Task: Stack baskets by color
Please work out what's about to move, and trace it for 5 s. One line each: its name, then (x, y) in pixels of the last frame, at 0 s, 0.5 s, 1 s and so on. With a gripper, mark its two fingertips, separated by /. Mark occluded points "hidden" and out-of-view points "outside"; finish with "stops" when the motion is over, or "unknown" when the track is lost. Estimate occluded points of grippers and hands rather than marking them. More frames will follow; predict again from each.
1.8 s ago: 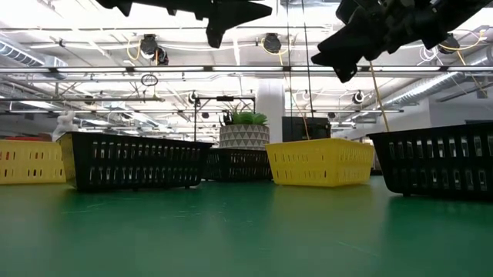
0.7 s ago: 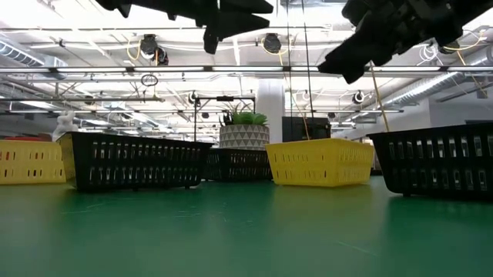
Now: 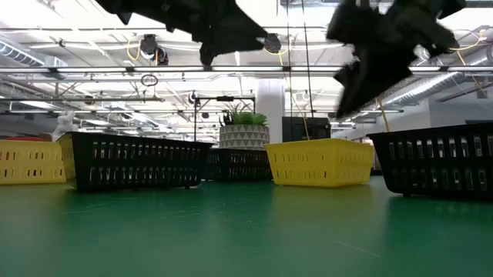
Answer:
yellow slotted basket: (320, 162) (320, 162) (320, 162) (320, 162) (336, 162) (346, 162) (346, 162) (347, 162) (347, 162) (347, 162) (339, 163)
robot's left gripper: (263, 45)/(266, 35) (256, 38)/(259, 28) (256, 35)/(259, 25) (257, 34)/(258, 24) (257, 31)/(259, 20) (256, 36)/(258, 25) (256, 36)/(258, 25) (255, 40)/(256, 29) stops
robot's right gripper: (340, 127)/(333, 129) (356, 140)/(346, 139) (350, 149)/(340, 146) (342, 148)/(329, 143) (349, 181)/(336, 173) (340, 156)/(333, 152) (320, 144)/(312, 137) (338, 154)/(327, 148) (349, 148)/(339, 143) (351, 148)/(338, 146) (342, 178)/(332, 173)

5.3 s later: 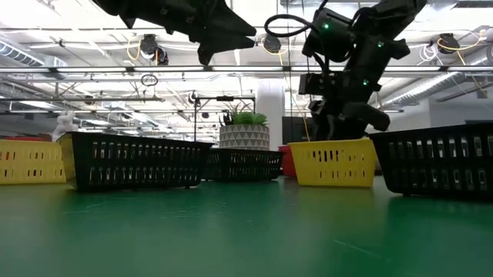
yellow slotted basket: (333, 163) (333, 163) (333, 163) (335, 163) (349, 126) (364, 72) hidden hidden hidden hidden hidden
robot's left gripper: (254, 43)/(255, 33) (253, 45)/(255, 35) (253, 44)/(255, 34) (253, 44)/(255, 34) (253, 45)/(255, 34) (251, 49)/(253, 38) (253, 41)/(254, 30) (250, 47)/(253, 37) (247, 53)/(250, 43) stops
robot's right gripper: (318, 169)/(311, 162) (334, 116)/(324, 115) (382, 143)/(362, 139) (373, 166)/(361, 163) (358, 139)/(357, 139) outside outside outside outside outside outside

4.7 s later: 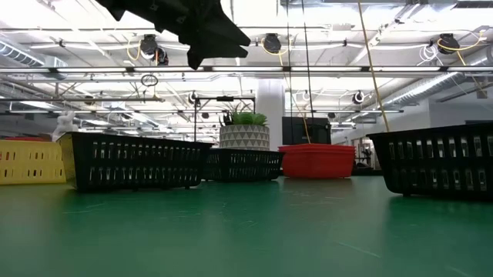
black slotted basket: (445, 160) (445, 160) (445, 160) (445, 160) (445, 160) (445, 160) (427, 158) (359, 134) (267, 95) (239, 120) (246, 128)
robot's left gripper: (247, 53)/(250, 43) (248, 52)/(250, 41) (248, 52)/(250, 41) (248, 52)/(250, 42) (249, 49)/(251, 39) (246, 54)/(247, 43) (249, 48)/(250, 36) (234, 19)/(234, 8) (222, 1)/outside (199, 9)/outside (198, 16)/(197, 5)
robot's right gripper: outside outside outside outside outside outside/(491, 163) outside/(491, 185) (358, 150)/(357, 150) (270, 107)/(270, 107) (243, 130)/(243, 130) (250, 139)/(250, 139)

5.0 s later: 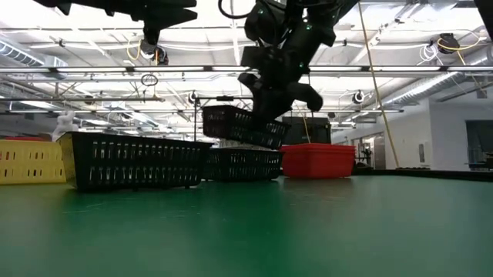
black slotted basket: (246, 128) (245, 139) (245, 150) (245, 161) stops
black slotted basket: (134, 162) (134, 162) (134, 162) (134, 162) (118, 162) (106, 162) (106, 162) (106, 162) (106, 162) (106, 162) (111, 162)
robot's left gripper: (198, 16)/(197, 5) (197, 14)/(196, 3) (197, 16)/(195, 5) (197, 19)/(196, 7) (196, 18)/(195, 6) (196, 18)/(195, 7) (172, 67)/(177, 58) (140, 107)/(147, 100) (104, 129)/(112, 126) (98, 144)/(106, 142) (100, 164)/(108, 163)
robot's right gripper: (250, 139)/(250, 139) (253, 150)/(253, 150) (253, 147)/(246, 143) (213, 94)/(205, 89) (199, 156)/(192, 148) (180, 138)/(177, 132) (185, 135)/(183, 127) (243, 57)/(243, 55) outside/(297, 3) stops

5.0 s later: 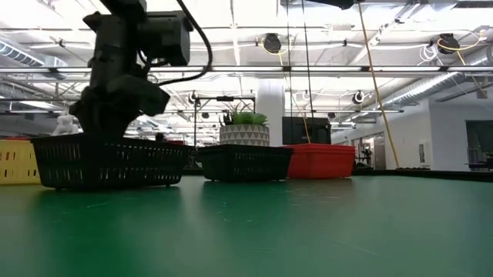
black slotted basket: (245, 161) (245, 161) (245, 161) (245, 161) (238, 161) stops
black slotted basket: (245, 165) (245, 165) (245, 165) (245, 165) (238, 165) stops
black slotted basket: (111, 162) (122, 162) (193, 95) (234, 87) (236, 137) (234, 154) stops
robot's left gripper: (100, 164)/(108, 163) (113, 170)/(114, 170) (186, 117)/(186, 117) (227, 97)/(227, 97) (230, 140)/(230, 140) (223, 135)/(227, 134) (243, 129)/(249, 126) (222, 156)/(227, 156) (150, 115)/(153, 113) (98, 108)/(102, 106) (62, 130)/(64, 131)
robot's right gripper: outside/(301, 2) outside/(301, 1) outside/(300, 1) outside/(301, 1) (302, 6)/(302, 9) (302, 6)/(302, 9) (302, 6)/(302, 9) (303, 9)/(302, 11) (310, 6)/(309, 9) outside outside

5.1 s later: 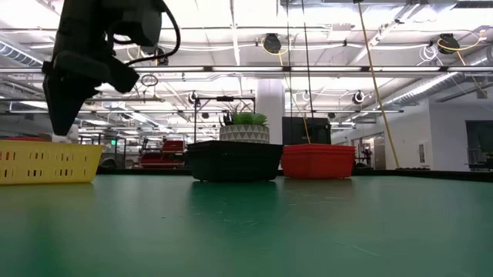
yellow slotted basket: (42, 162) (42, 162) (46, 162) (48, 162) (69, 150) (155, 88) (205, 32) (220, 48) (218, 26) (236, 8) (250, 8)
robot's left gripper: (59, 134)/(62, 135) (52, 142)/(54, 143) (75, 140)/(75, 140) (53, 152)/(53, 154) (68, 159)/(68, 159) (165, 61)/(165, 60) outside (165, 39)/(164, 39) outside outside outside
robot's right gripper: outside (331, 25)/(327, 29) (381, 59)/(369, 65) (408, 43)/(393, 53) (430, 69)/(415, 75) (413, 42)/(395, 47) outside outside outside outside outside

